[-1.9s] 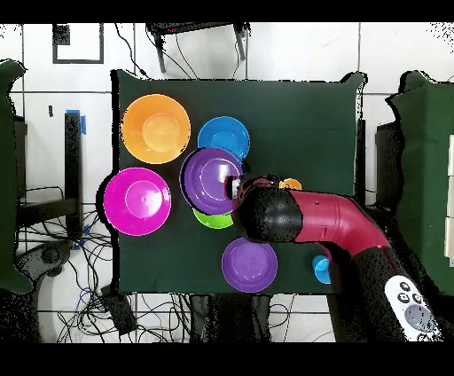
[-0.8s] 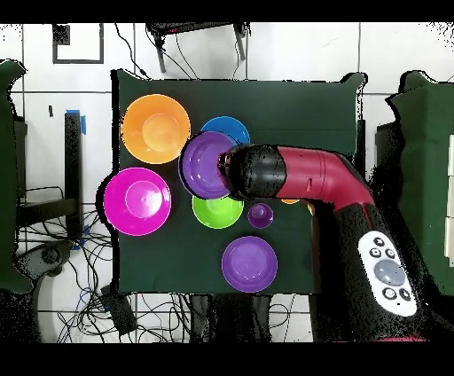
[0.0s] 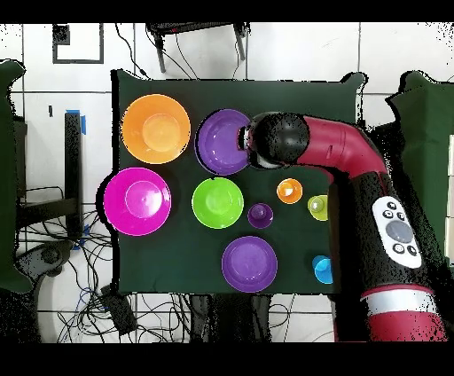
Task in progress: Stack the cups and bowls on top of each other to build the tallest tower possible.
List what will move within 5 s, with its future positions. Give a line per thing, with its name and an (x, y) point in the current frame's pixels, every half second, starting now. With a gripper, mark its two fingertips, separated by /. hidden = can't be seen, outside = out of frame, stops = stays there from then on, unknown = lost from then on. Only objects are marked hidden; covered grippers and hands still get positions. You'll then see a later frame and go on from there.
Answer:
purple bowl: (227, 142) (243, 124) (260, 108) (265, 97) (267, 96) (275, 92) (283, 87) (288, 83) (282, 80) (275, 81) (265, 92)
robot gripper: (240, 139)/(250, 138) (259, 120)/(268, 120) (279, 103)/(288, 102) (287, 91)/(296, 91) (288, 90)/(297, 89) (290, 87)/(300, 87) (296, 83)/(305, 83) (299, 79)/(309, 79) (292, 75)/(301, 76) (285, 74)/(294, 75) (275, 86)/(284, 87)

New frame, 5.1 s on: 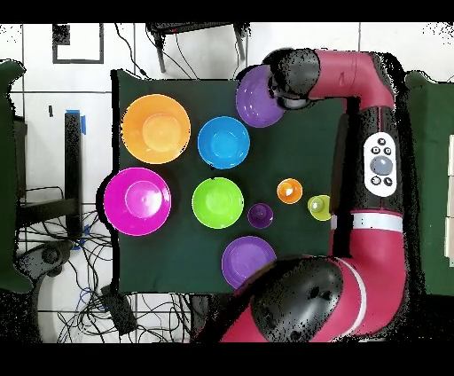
purple bowl: (262, 96) (255, 105) (257, 115) (261, 123) (267, 116) (260, 113) (251, 115) (242, 117) (239, 119) (237, 120) (234, 124)
robot gripper: (271, 91)/(280, 92) (260, 100)/(270, 100) (262, 110)/(271, 111) (266, 116)/(275, 117) (271, 111)/(280, 111) (261, 109)/(271, 110) (250, 111)/(259, 112) (239, 114)/(248, 115) (234, 117)/(243, 117) (231, 120)/(240, 120) (227, 124)/(237, 125)

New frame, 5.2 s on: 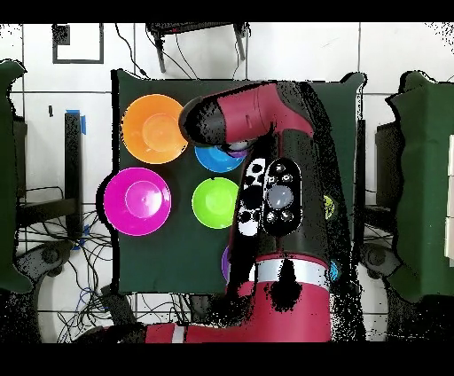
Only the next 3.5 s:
purple bowl: (233, 126) (223, 128) (213, 127) (214, 130) (219, 132) (225, 133) (230, 132) (235, 129)
blue bowl: (221, 146) (221, 146) (221, 146) (221, 146) (220, 145) (220, 143) (223, 138) (227, 135)
robot gripper: (226, 126)/(236, 126) (216, 128)/(225, 128) (205, 128)/(214, 129) (205, 130)/(214, 130) (211, 131)/(220, 132) (217, 132)/(226, 133) (224, 132)/(233, 133) (229, 130)/(239, 131)

